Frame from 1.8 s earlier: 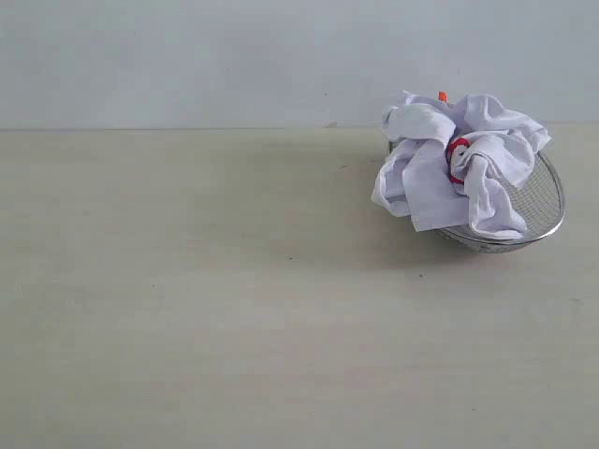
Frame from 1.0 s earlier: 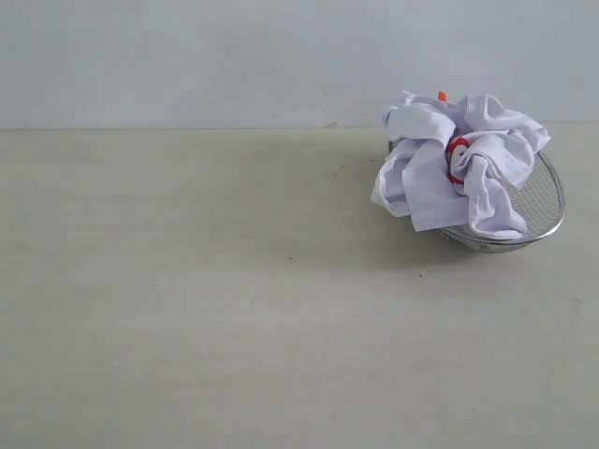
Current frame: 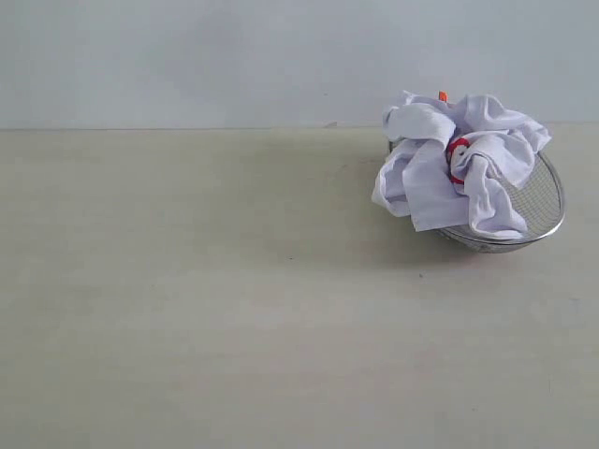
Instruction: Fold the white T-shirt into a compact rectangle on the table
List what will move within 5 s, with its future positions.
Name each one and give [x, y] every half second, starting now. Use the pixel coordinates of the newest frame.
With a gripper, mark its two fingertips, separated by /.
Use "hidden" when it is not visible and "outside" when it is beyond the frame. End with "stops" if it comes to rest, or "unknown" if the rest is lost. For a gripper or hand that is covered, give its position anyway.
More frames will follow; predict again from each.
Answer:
white T-shirt with red lettering: [459, 161] [459, 161] [459, 161] [459, 162] [459, 163] [466, 144] [473, 125] [482, 113] [488, 112] stops
robot's right gripper: outside [574, 20]/[575, 20] [490, 85]/[542, 77] [460, 117]/[505, 107] [470, 122]/[471, 122] [509, 23]/[509, 23] outside outside outside outside outside

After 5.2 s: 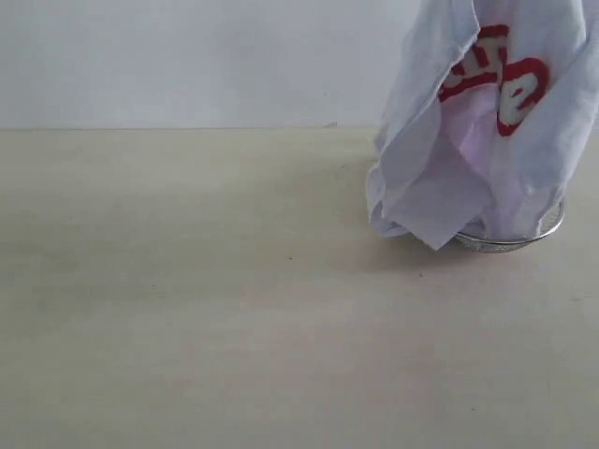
white T-shirt with red lettering: [487, 112] [482, 112] [480, 112] [480, 112] [479, 112] [475, 109] [467, 106] [446, 98] [419, 92] [399, 101] [361, 130]
wire mesh basket: [477, 185] [477, 185] [477, 185] [477, 185] [477, 185] [477, 185] [475, 186] [464, 189] [452, 192] [447, 193] [443, 193]
robot's left gripper: outside outside [160, 134]/[162, 133] [320, 109]/[331, 112] [393, 103]/[440, 119] [415, 103]/[420, 104] [398, 21]/[402, 23] outside outside outside outside

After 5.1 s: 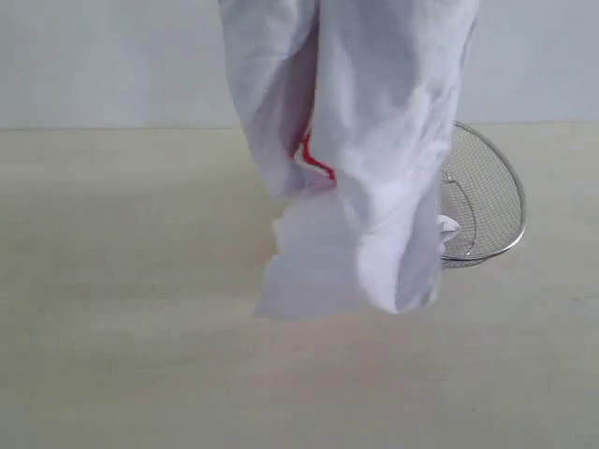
white T-shirt with red lettering: [354, 136] [316, 164] [319, 166] [321, 165] [324, 164] [295, 173] [246, 189] [190, 187] [199, 192] [201, 194] [209, 195]
wire mesh basket: [443, 193] [443, 193] [443, 193] [463, 190] [484, 186] [503, 183] [521, 180] [531, 182] stops
robot's right gripper: outside [482, 70]/[534, 73] [492, 170]/[536, 176] [495, 198]/[501, 199] [536, 198]/[537, 198] outside outside [588, 174]/outside [471, 52]/[495, 76] [407, 111]/[419, 121] [359, 83]/[372, 86]

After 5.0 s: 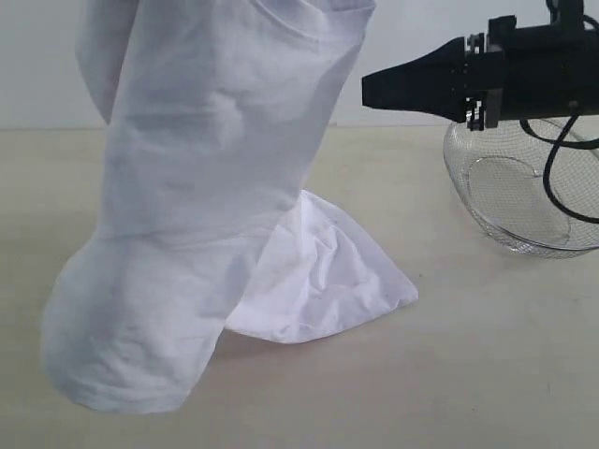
white T-shirt with red lettering: [209, 195] [209, 195] [209, 195] [209, 195] [224, 170] [239, 146] [248, 127] [254, 120] [267, 124] [265, 153] [257, 164]
robot's right gripper: [359, 83]/[372, 86] [367, 35]/[381, 36] [317, 60]/[336, 46] [261, 93]/[287, 73] [290, 105]/[293, 103] [363, 10]/[363, 10] outside outside outside outside outside

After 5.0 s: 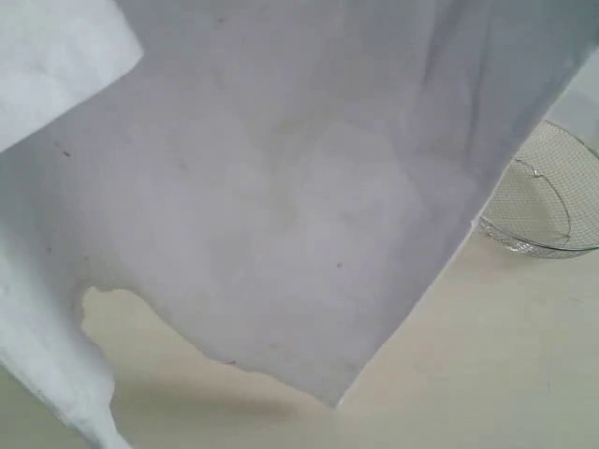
white T-shirt with red lettering: [257, 164] [259, 179] [261, 195] [263, 190] [270, 175] [269, 180] [274, 187] [284, 266] stops
robot's left gripper: outside outside outside outside outside outside outside outside [124, 3]/[132, 8] [164, 200]/[167, 201] [156, 315]/[159, 315]
robot's right gripper: outside outside outside outside outside outside outside outside outside [367, 200]/[367, 200] [383, 310]/[383, 310]

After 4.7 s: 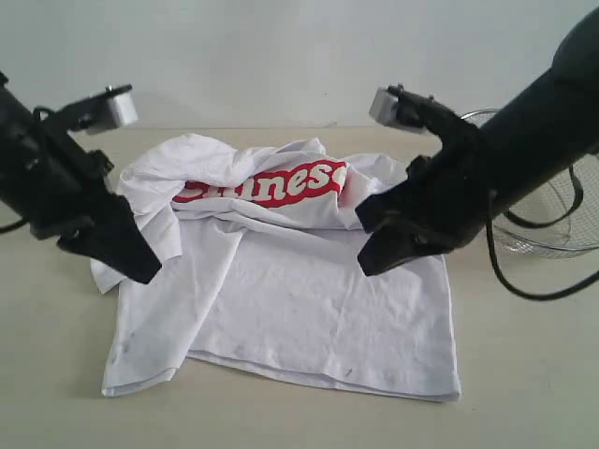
white T-shirt with red lettering: [284, 266] [284, 266] [284, 266] [285, 266] [290, 273] [303, 296] [308, 306] [308, 307] [304, 314] [301, 320] [301, 320]
robot's left gripper: [154, 277]/[157, 278] [154, 322]/[157, 323] [159, 315]/[163, 315] [155, 355]/[158, 356] [151, 368]/[154, 369] [131, 372]/[135, 373] [126, 356]/[130, 357] [138, 376]/[141, 377] [79, 420]/[83, 421] [51, 428]/[55, 429] [115, 240]/[118, 241]
robot's right gripper: [360, 266]/[360, 266] [395, 324]/[395, 324] [401, 350]/[401, 350] [405, 368]/[405, 368] [446, 390]/[446, 390] [496, 432]/[496, 432] [509, 397]/[509, 397] [380, 372]/[380, 372] [380, 383]/[380, 383] [382, 394]/[382, 394] [359, 394]/[359, 394]

